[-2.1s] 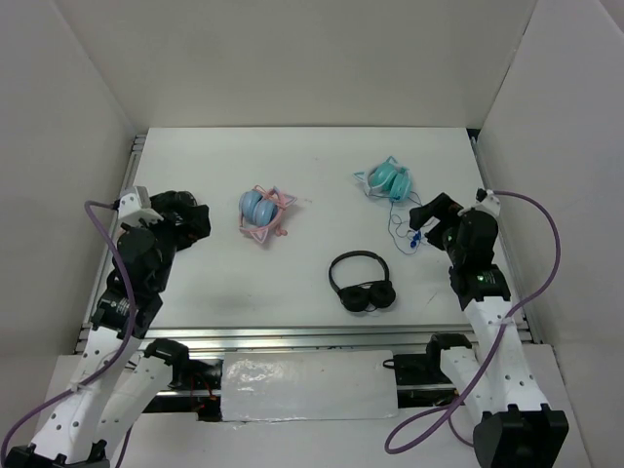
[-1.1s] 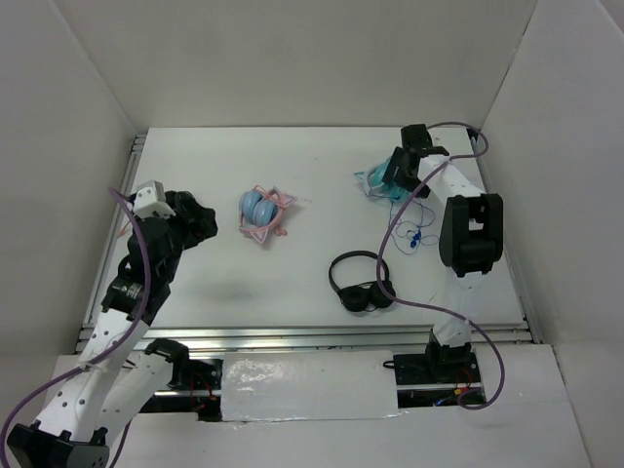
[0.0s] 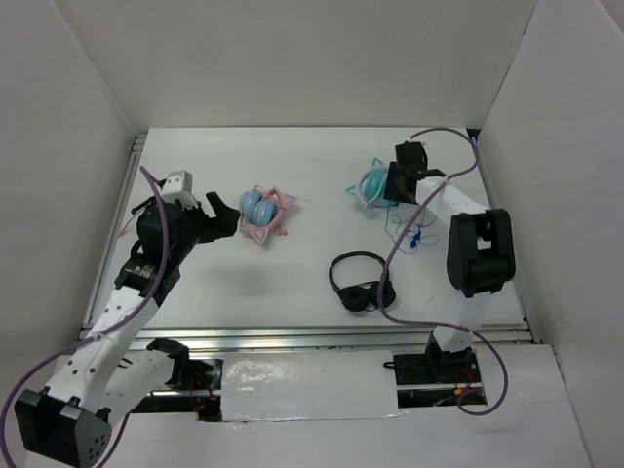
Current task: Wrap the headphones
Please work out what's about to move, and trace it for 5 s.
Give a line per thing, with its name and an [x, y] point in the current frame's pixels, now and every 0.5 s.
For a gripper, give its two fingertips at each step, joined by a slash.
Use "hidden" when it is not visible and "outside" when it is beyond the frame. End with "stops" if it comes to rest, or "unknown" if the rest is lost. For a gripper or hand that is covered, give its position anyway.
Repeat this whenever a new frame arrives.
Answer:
teal cat-ear headphones: [374, 185] [332, 197] [326, 184] [323, 182] [319, 179] [313, 153] [304, 86] [318, 68] [325, 142] [334, 233] [321, 216]
thin blue headphone cable: [410, 229] [395, 227] [400, 225] [397, 226] [389, 228] [371, 227] [358, 211] [364, 206] [376, 211] stops
robot's left gripper: [207, 215]/[238, 210] [275, 216]/[297, 222] [292, 212]/[316, 219] [291, 210]/[313, 215] [298, 207]/[308, 208] [291, 169]/[303, 172] [279, 96]/[290, 101] [281, 61]/[288, 72] [295, 145]/[297, 158] [318, 231]/[322, 240] [292, 214]/[302, 219]
robot's right gripper: [390, 195]/[406, 198] [351, 204]/[367, 200] [339, 197]/[356, 197] [327, 208]/[343, 211] [322, 204]/[340, 210] [321, 203]/[354, 197] [345, 229]/[374, 206] [338, 209]/[360, 193] [366, 190]/[366, 190] [380, 141]/[380, 141] [382, 181]/[382, 181]

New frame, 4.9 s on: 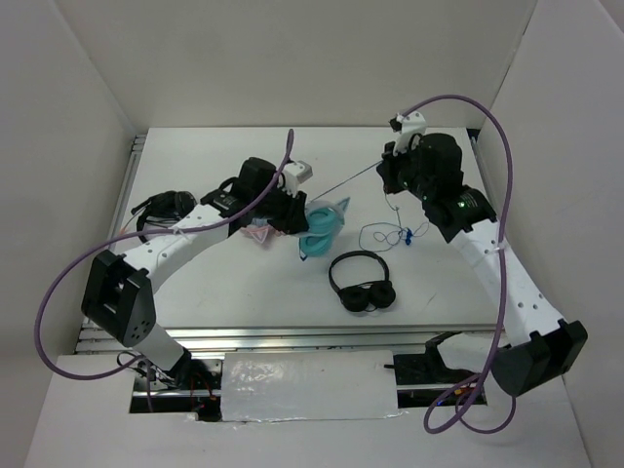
teal cat-ear headphones: [323, 228] [316, 179] [331, 143] [350, 154] [358, 210] [344, 221] [319, 198] [306, 168] [313, 121] [346, 123] [323, 88]
thin blue headphone cable: [375, 207] [367, 215] [359, 200] [361, 197] [378, 202] [379, 200] [372, 196] [359, 196] [343, 197] [349, 188] [328, 184]
robot's left gripper: [299, 221]/[308, 227] [285, 185]/[295, 189] [305, 136]/[308, 139] [315, 140]/[312, 146] [333, 198]/[334, 209] [326, 215]/[334, 224] [302, 195]/[312, 200] [281, 170]/[291, 172] [289, 129]/[296, 128] [320, 129]/[322, 132] [298, 98]/[298, 103]
robot's right gripper: [379, 166]/[379, 166] [372, 217]/[372, 217] [339, 223]/[351, 217] [327, 205]/[328, 205] [378, 146]/[378, 146] [383, 144]/[383, 144] [380, 162]/[380, 162] [369, 202]/[369, 202] [331, 228]/[333, 227] [311, 215]/[323, 208] [308, 223]/[319, 214]

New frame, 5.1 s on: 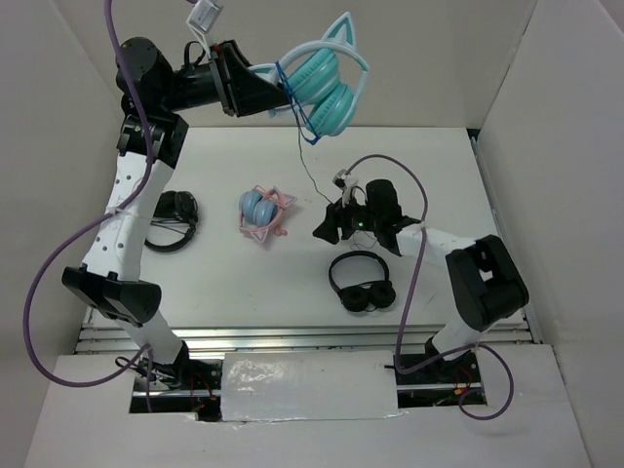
teal cat-ear headphones: [319, 82] [301, 66] [291, 59] [272, 51] [224, 27] [223, 32] [258, 64] [254, 54] [241, 55] [258, 78] [299, 123]
thin blue headphone cable: [325, 183] [313, 177] [309, 172] [303, 166] [294, 160] [302, 159] [315, 169] [330, 153] [331, 151] [339, 157] [364, 165]
robot's left gripper: [291, 92]/[291, 97] [273, 76]/[273, 80] [264, 69]/[263, 73] [252, 65]/[251, 69] [197, 39]/[200, 39] [196, 43]/[197, 43] [238, 82]/[237, 88] [237, 74]/[244, 78] [213, 74]/[225, 73] [228, 82]/[237, 83] [280, 132]/[281, 141]
robot's right gripper: [313, 231]/[324, 221] [322, 247]/[338, 225] [326, 239]/[345, 218] [319, 207]/[319, 207] [340, 239]/[340, 239] [361, 232]/[361, 232] [378, 197]/[378, 197] [408, 191]/[408, 191] [417, 182]/[417, 182] [415, 187]/[415, 187] [421, 144]/[421, 144]

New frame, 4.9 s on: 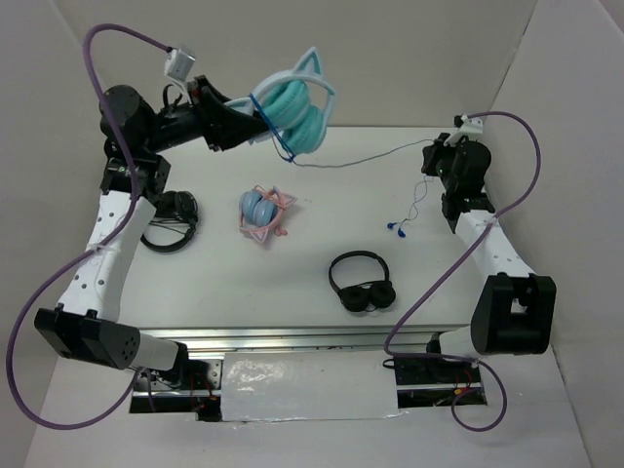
teal cat-ear headphones: [289, 106] [334, 177] [360, 211] [354, 195] [338, 195] [317, 177] [294, 123] [290, 86] [320, 132] [358, 176] [366, 183]
thin blue headphone cable: [356, 164] [389, 169] [395, 168] [375, 171] [361, 177] [354, 172] [342, 179] [334, 182] [345, 194] [355, 189] [357, 161]
robot's left gripper: [264, 116]/[267, 124] [312, 174]/[315, 182] [339, 211]/[344, 220] [330, 191]/[338, 199] [318, 189]/[327, 196] [295, 181]/[304, 186] [272, 120]/[280, 120] [262, 96]/[265, 94] [292, 130]/[290, 134] [335, 178]/[330, 179] [342, 182]/[339, 179]
robot's right gripper: [426, 148]/[426, 148] [445, 114]/[445, 114] [436, 93]/[436, 93] [398, 102]/[398, 102] [361, 113]/[361, 113] [399, 123]/[399, 123] [375, 184]/[375, 184] [345, 200]/[345, 200] [337, 181]/[337, 181] [350, 138]/[350, 138] [377, 91]/[377, 91]

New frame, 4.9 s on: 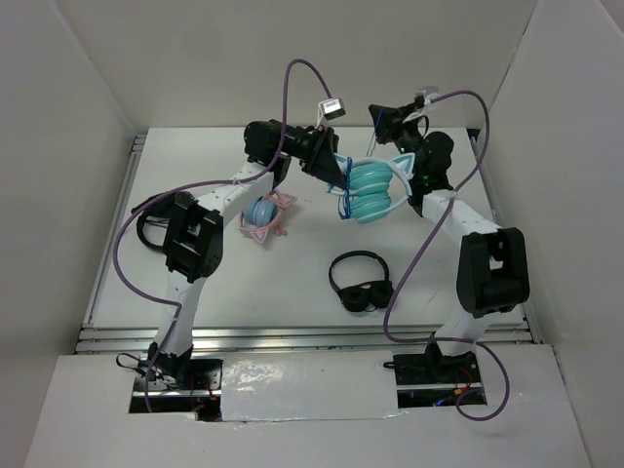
teal cat-ear headphones: [371, 187] [351, 170] [343, 161] [331, 151] [325, 139] [318, 141] [314, 118] [309, 97] [301, 91] [285, 91] [260, 109]
thin blue headphone cable: [361, 166] [344, 144] [328, 134] [311, 137] [305, 134] [303, 139] [306, 120] [298, 99] [286, 97] [291, 101] [288, 115]
robot's left gripper: [347, 187]/[344, 184] [326, 167]/[324, 165] [325, 161]/[321, 160] [309, 153]/[306, 150] [308, 147]/[305, 145] [302, 146]/[299, 145] [290, 141]/[286, 143] [287, 119]/[293, 124] [272, 108]/[282, 112] [266, 114]/[278, 117] [236, 124]/[250, 126]
robot's right gripper: [372, 104]/[373, 104] [360, 75]/[360, 75] [335, 45]/[335, 45] [310, 56]/[311, 56] [321, 69]/[322, 69] [317, 76]/[318, 75] [345, 83]/[345, 83] [331, 71]/[331, 71] [297, 95]/[297, 95] [329, 89]/[329, 89] [333, 109]/[333, 109]

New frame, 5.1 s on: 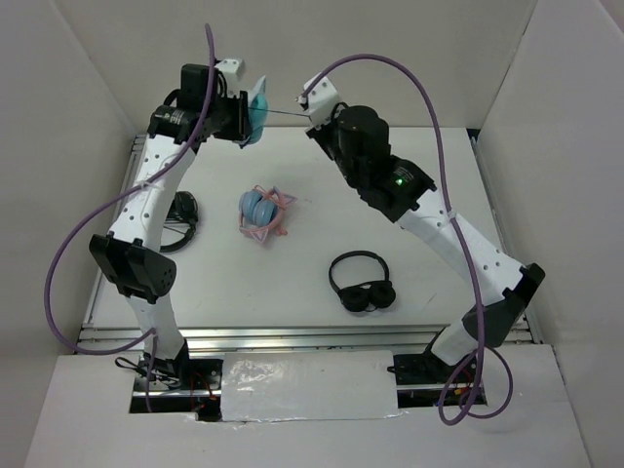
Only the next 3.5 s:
teal cat-ear headphones: [253, 114] [275, 124] [274, 108] [284, 95] [289, 86] [311, 102] [358, 148] [360, 164]
thin blue headphone cable: [287, 119] [295, 154] [299, 178] [280, 147] [281, 135] [304, 134] [344, 135] [341, 139]
robot's left gripper: [236, 128]/[249, 129] [260, 134]/[266, 132] [257, 123]/[261, 120] [265, 113]/[269, 112] [266, 104]/[269, 103] [283, 116]/[284, 117] [335, 161]/[341, 169] [326, 170]/[335, 178]
robot's right gripper: [332, 117]/[332, 117] [338, 166]/[338, 166] [313, 192]/[315, 190] [291, 204]/[310, 186] [289, 205]/[299, 196] [327, 160]/[327, 160] [355, 76]/[355, 76] [335, 70]/[335, 70]

